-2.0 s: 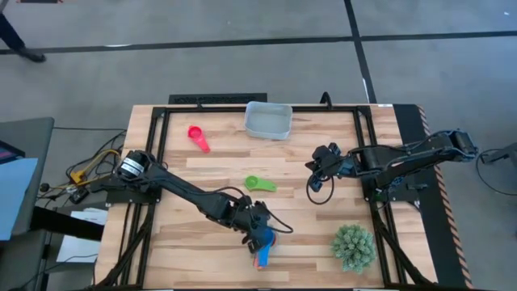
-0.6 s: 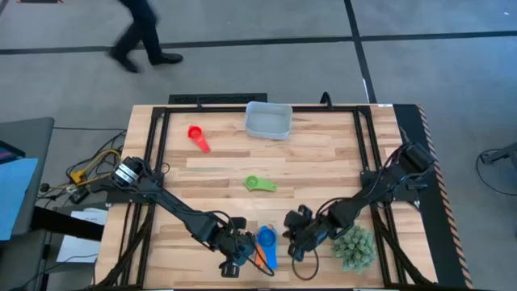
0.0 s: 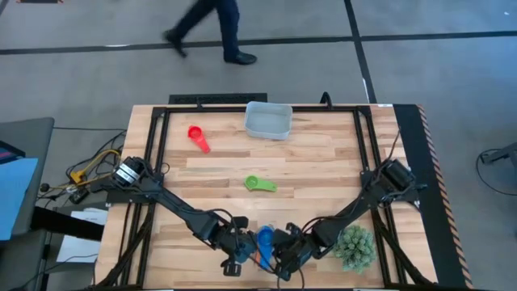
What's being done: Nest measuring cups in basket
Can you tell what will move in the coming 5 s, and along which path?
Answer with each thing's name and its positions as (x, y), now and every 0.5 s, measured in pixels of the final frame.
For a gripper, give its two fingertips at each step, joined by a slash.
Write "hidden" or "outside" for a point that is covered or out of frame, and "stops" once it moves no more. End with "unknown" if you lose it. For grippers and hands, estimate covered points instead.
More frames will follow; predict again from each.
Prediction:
pink measuring cup: (198, 137) (198, 137) (198, 137) (198, 137) (198, 137) (199, 140) (207, 155) (215, 169) (229, 192) (253, 226) (262, 241)
robot's left gripper: (249, 251)/(248, 254) (248, 250)/(247, 254) (227, 212)/(227, 215) (204, 164)/(206, 166) (185, 134)/(191, 137) (183, 127)/(190, 129) (191, 129)/(192, 130) (204, 142)/(204, 142) (232, 182)/(232, 182) (258, 213)/(258, 213) (263, 225)/(264, 226)
robot's right gripper: (272, 257)/(272, 257) (269, 259)/(269, 258) (270, 254)/(270, 253) (284, 207)/(285, 206) (283, 187)/(285, 184) (282, 187)/(287, 179) (284, 187)/(287, 181) (285, 193)/(288, 189) (285, 196)/(288, 193) (286, 198)/(289, 195) (289, 205)/(292, 201)

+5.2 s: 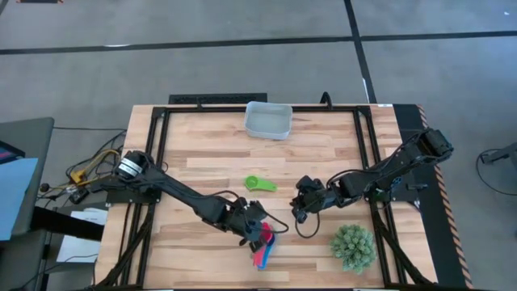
green measuring cup: (259, 184) (259, 184) (259, 184) (259, 184) (259, 184) (260, 187) (262, 205) (265, 223) (266, 239) (266, 245) (266, 244)
robot's left gripper: (263, 226)/(263, 227) (263, 229)/(263, 230) (262, 227)/(264, 231) (250, 203)/(254, 211) (230, 192)/(234, 197) (225, 189)/(228, 194) (224, 189)/(228, 194) (224, 185)/(227, 191) (227, 184)/(230, 190) (230, 187)/(232, 193) (229, 189)/(231, 195)
robot's right gripper: (289, 205)/(292, 202) (289, 205)/(292, 202) (289, 206)/(292, 203) (280, 193)/(283, 190) (255, 176)/(257, 172) (251, 179)/(253, 175) (254, 182)/(255, 182) (258, 197)/(259, 196) (266, 230)/(266, 230) (267, 238)/(268, 238) (268, 236)/(270, 237)

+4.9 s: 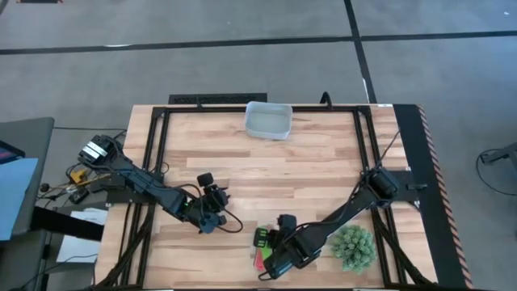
robot's left gripper: (229, 189)/(231, 195) (229, 189)/(231, 196) (228, 196)/(229, 203) (232, 221)/(231, 228) (232, 216)/(231, 222) (235, 213)/(234, 220) (237, 205)/(237, 211) (240, 188)/(241, 194) (242, 184)/(243, 189) stops
robot's right gripper: (268, 236)/(269, 237) (269, 237)/(273, 238) (271, 249)/(279, 249) (281, 236)/(288, 234) (286, 229)/(291, 224) (283, 229)/(286, 225) (280, 228)/(287, 222) (278, 236)/(285, 226) (269, 236)/(276, 227) (269, 234)/(276, 225) (265, 242)/(271, 232)

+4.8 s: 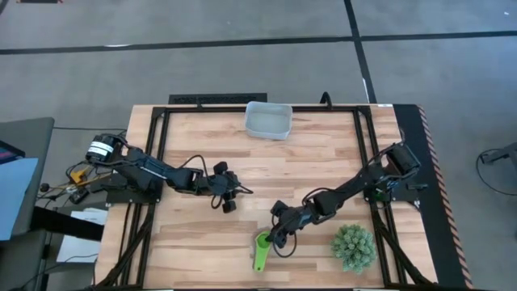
robot's left gripper: (241, 184)/(243, 190) (241, 184)/(243, 190) (233, 218)/(232, 222) (245, 234)/(245, 237) (254, 232)/(254, 235) (258, 227)/(258, 230) (260, 225)/(260, 228) (260, 225)/(260, 228) (261, 223)/(261, 226) (250, 213)/(250, 216) (250, 209)/(257, 219)
robot's right gripper: (265, 241)/(271, 232) (266, 241)/(272, 232) (267, 242)/(273, 232) (268, 241)/(273, 231) (270, 242)/(276, 232) (271, 243)/(274, 230) (270, 241)/(274, 230) (268, 234)/(274, 225) (266, 237)/(271, 225) (270, 232)/(275, 219) (284, 202)/(288, 186)

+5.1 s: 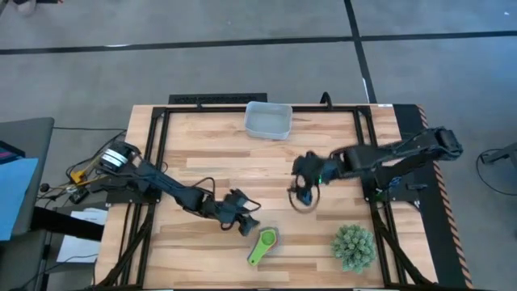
blue measuring cup: hidden hidden hidden hidden hidden hidden (264, 243) (263, 217) (262, 173) (259, 133) (263, 114)
pink measuring cup: (264, 245) (264, 245) (264, 245) (264, 245) (264, 245) (264, 244) (264, 243) (262, 217) (261, 173) (258, 133) (262, 113)
green measuring cup: (263, 245) (263, 245) (263, 245) (263, 245) (263, 244) (262, 244) (262, 242) (261, 216) (259, 172) (257, 132) (260, 112)
orange measuring cup: hidden hidden hidden hidden hidden (265, 245) (265, 244) (264, 217) (262, 173) (260, 133) (263, 114)
gray measuring cup: (266, 242) (266, 242) (266, 242) (266, 242) (266, 242) (266, 242) (266, 242) (266, 217) (264, 173) (261, 134) (265, 115)
teal measuring cup: hidden hidden hidden hidden hidden hidden (267, 244) (267, 218) (265, 174) (263, 135) (267, 115)
robot's left gripper: (251, 211)/(260, 222) (266, 218)/(271, 231) (257, 218)/(265, 231) (262, 224)/(271, 235) (261, 227)/(270, 238) (263, 228)/(269, 234) (265, 229)/(267, 232) (269, 218)/(272, 221) (266, 168)/(270, 171) (260, 114)/(262, 117) (269, 98)/(270, 101)
robot's right gripper: (286, 193)/(290, 177) (298, 163)/(302, 153) (300, 173)/(303, 166) (300, 180)/(303, 172) (301, 183)/(304, 175) (301, 183)/(304, 176) (301, 184)/(304, 176) (306, 181)/(308, 173) (312, 177)/(312, 168) (304, 147)/(309, 143) (302, 133)/(309, 132)

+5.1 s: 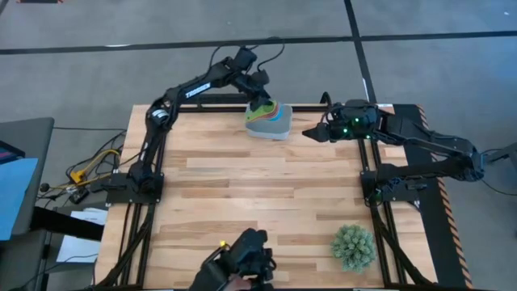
blue measuring cup: (264, 112) (263, 120) (259, 123) stops
pink measuring cup: (263, 112) (263, 120) stops
green measuring cup: (262, 111) (262, 120) stops
orange measuring cup: (265, 112) (264, 121) stops
gray measuring cup: (267, 113) (266, 121) (262, 124) stops
teal measuring cup: (269, 114) (267, 123) stops
robot's left gripper: (271, 99)/(272, 103) (272, 109)/(272, 113) (267, 113)/(268, 117) (266, 113)/(268, 118) (264, 111)/(266, 118) (267, 101)/(270, 109) (270, 90)/(273, 98) (269, 83)/(272, 91) (271, 82)/(274, 91) (283, 104)/(288, 115) (267, 122)/(273, 131)

